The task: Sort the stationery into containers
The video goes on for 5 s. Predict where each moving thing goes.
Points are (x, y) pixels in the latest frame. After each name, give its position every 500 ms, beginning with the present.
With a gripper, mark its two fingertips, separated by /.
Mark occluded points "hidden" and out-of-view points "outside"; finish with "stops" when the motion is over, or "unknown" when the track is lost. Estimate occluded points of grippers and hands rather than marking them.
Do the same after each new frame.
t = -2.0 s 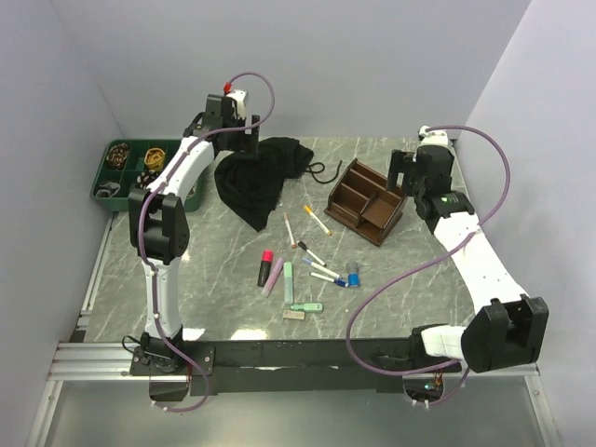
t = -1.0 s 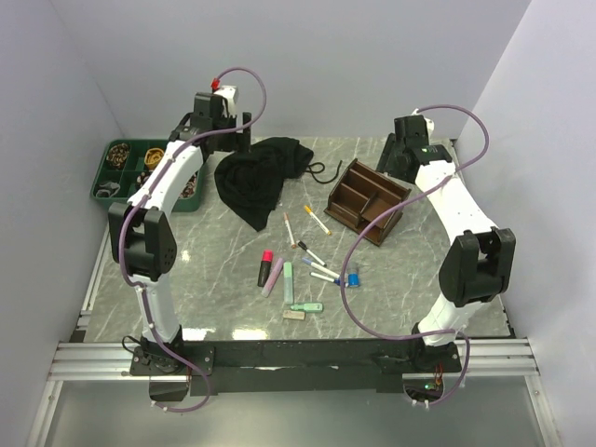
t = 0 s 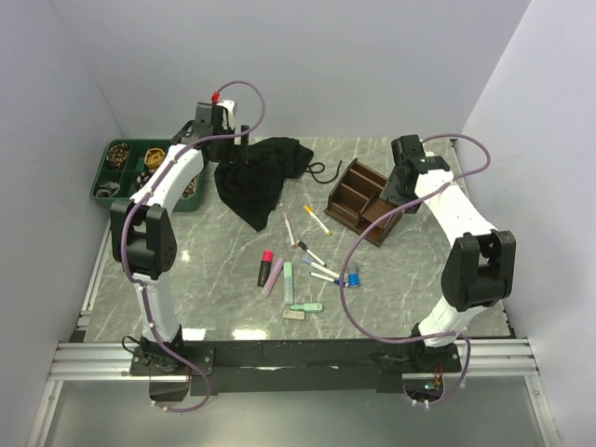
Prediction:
brown wooden desk organizer: (366, 202) (365, 199) (362, 185) (360, 171) stops
black highlighter with pink cap: (265, 267) (265, 267) (265, 267) (265, 267) (265, 267) (265, 267) (265, 267) (265, 267) (265, 267) (259, 261) (307, 169)
robot's left gripper: (217, 156)/(246, 158) (217, 159)/(246, 161) (215, 168)/(244, 171) (225, 176)/(252, 184) (230, 192)/(256, 200) (221, 197)/(249, 204) (224, 235)/(248, 238) (236, 260)/(256, 259) (254, 253)/(275, 256) (260, 257)/(262, 257) (309, 157)/(313, 159)
robot's right gripper: (390, 204)/(406, 211) (397, 209)/(399, 210) (395, 183)/(396, 183) (390, 163)/(392, 163) (389, 162)/(391, 162) (389, 171)/(402, 172) (362, 206)/(375, 205) (367, 227)/(381, 228) (378, 235)/(392, 238) (386, 232)/(399, 236) (392, 224)/(406, 227)

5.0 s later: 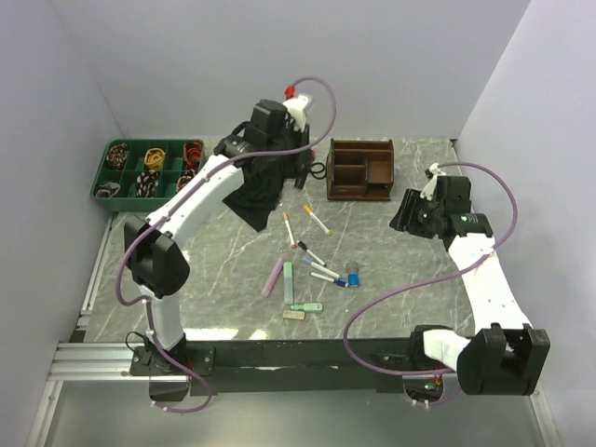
black highlighter with pink cap: (304, 170) (341, 152) (344, 151) (339, 165) (340, 162) (342, 161) (342, 161) (342, 161) (342, 161) (342, 161) hidden
lilac highlighter: (273, 277) (273, 277) (273, 277) (273, 277) (273, 277) (273, 277) (273, 277) (273, 277) (273, 274) (319, 184) (361, 153)
robot's left gripper: (310, 157)/(313, 158) (350, 141)/(353, 144) (351, 133)/(354, 136) (335, 147)/(348, 158) (309, 142)/(331, 157) (261, 256)/(275, 265) (265, 271)/(278, 277) (270, 268)/(283, 273) (278, 269)/(279, 269) (328, 174)/(329, 175) (369, 152)/(369, 153)
robot's right gripper: (392, 224)/(406, 227) (397, 216)/(411, 219) (396, 218)/(411, 221) (397, 211)/(411, 215) (400, 212)/(415, 216) (393, 230)/(407, 234) (391, 237)/(405, 242) (392, 237)/(406, 242) (394, 237)/(407, 242) (395, 234)/(408, 239) (397, 233)/(411, 237)

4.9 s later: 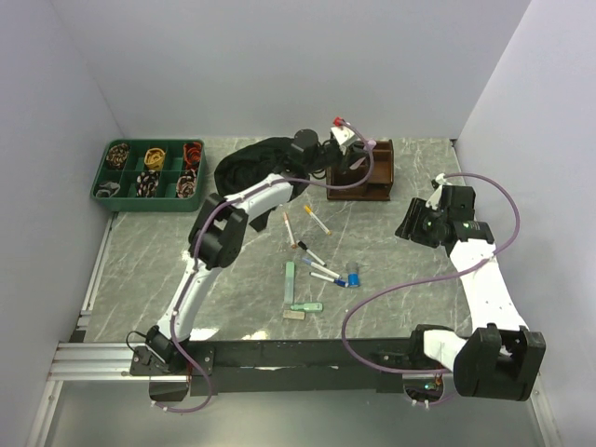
pale green highlighter: (290, 282) (290, 282) (290, 282) (290, 282) (290, 282) (290, 282) (291, 282) (299, 277) (312, 244) (350, 152) (357, 149)
robot's left gripper: (368, 151)/(368, 152) (373, 140)/(374, 142) (351, 146)/(359, 157) (328, 133)/(345, 151) (273, 251)/(289, 257) (278, 270)/(294, 272) (288, 272)/(302, 275) (303, 267)/(307, 268) (318, 233)/(322, 235) (362, 137)/(365, 141) (367, 138)/(369, 142)
robot's right gripper: (397, 232)/(411, 237) (397, 232)/(410, 236) (397, 226)/(411, 231) (398, 219)/(412, 224) (393, 231)/(405, 237) (390, 242)/(402, 249) (387, 246)/(398, 253) (388, 247)/(400, 255) (395, 245)/(407, 254) (402, 239)/(414, 247) (404, 241)/(417, 249)

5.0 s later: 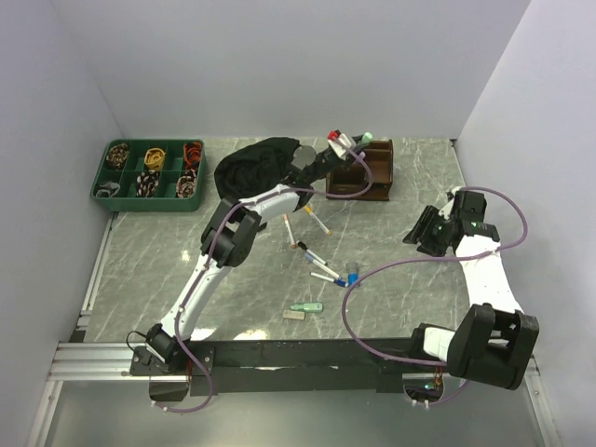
pale green highlighter: (358, 149) (347, 160) (344, 160) (344, 160) (344, 160) (344, 160) (344, 160) (344, 160) (344, 160) (344, 160) hidden
white marker with black cap: (312, 253) (312, 253) (312, 253) (312, 253) (312, 253) (312, 253) (312, 253) (312, 253) (312, 253) (318, 246) (337, 217)
robot's left gripper: (365, 140)/(368, 144) (346, 153)/(355, 163) (329, 128)/(345, 144) (266, 208)/(284, 219) (205, 210)/(224, 207) (192, 212)/(209, 205) (189, 206)/(206, 198) (192, 209)/(209, 201) (193, 209)/(210, 200) (193, 207)/(211, 199) (199, 200)/(216, 192)
robot's right gripper: (405, 240)/(417, 248) (406, 240)/(418, 248) (406, 236)/(419, 244) (386, 233)/(399, 234) (342, 226)/(352, 219) (310, 218)/(319, 211) (295, 244)/(303, 235) (297, 243)/(305, 234) (297, 244)/(303, 238) (303, 246)/(303, 246) (318, 207)/(318, 207)

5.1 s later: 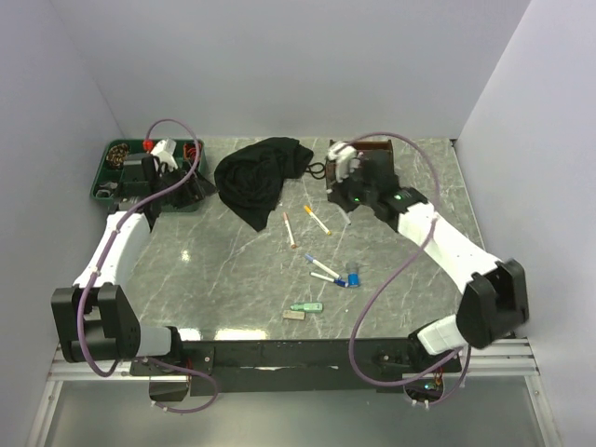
white marker with black cap: (341, 210) (346, 189) (348, 176) (347, 179) (347, 181) (345, 182) (344, 183) hidden hidden (347, 183) (347, 183)
robot's left gripper: (201, 195)/(217, 188) (218, 191)/(235, 189) (218, 195)/(235, 197) (224, 197)/(242, 201) (224, 197)/(241, 201) (223, 197)/(241, 201) (217, 195)/(239, 197) (195, 204)/(218, 200) (180, 216)/(202, 207) (174, 222)/(193, 209) (176, 219)/(195, 206)
robot's right gripper: (330, 197)/(330, 197) (342, 173)/(342, 173) (344, 162)/(345, 162) (338, 167)/(339, 166) (338, 165)/(338, 165) (337, 170)/(342, 163) (314, 176)/(320, 167) (288, 214)/(299, 208) (280, 222)/(293, 217) (283, 223)/(292, 220) (290, 221)/(290, 221)

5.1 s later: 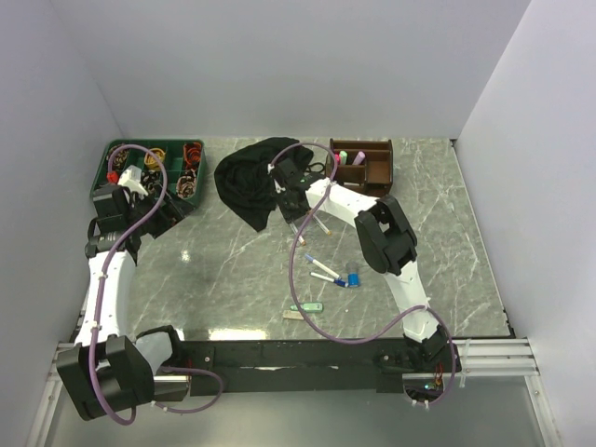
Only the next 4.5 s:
white marker with peach cap: (294, 229) (303, 201) (332, 179) (339, 177) (342, 176) (344, 179) hidden hidden hidden hidden
robot's left gripper: (177, 219)/(195, 206) (193, 208)/(209, 198) (199, 195)/(216, 189) (195, 198)/(214, 193) (203, 197)/(224, 196) (205, 194)/(227, 193) (208, 189)/(228, 188) (199, 200)/(220, 199) (193, 207)/(214, 203) (193, 208)/(213, 203)
robot's right gripper: (290, 221)/(290, 221) (299, 184)/(299, 184) (326, 165)/(326, 165) (334, 174)/(334, 174) (337, 170)/(337, 170) (337, 172)/(341, 165) (318, 165)/(323, 155) (296, 202)/(300, 194) (302, 213)/(307, 207) (301, 210)/(307, 205)

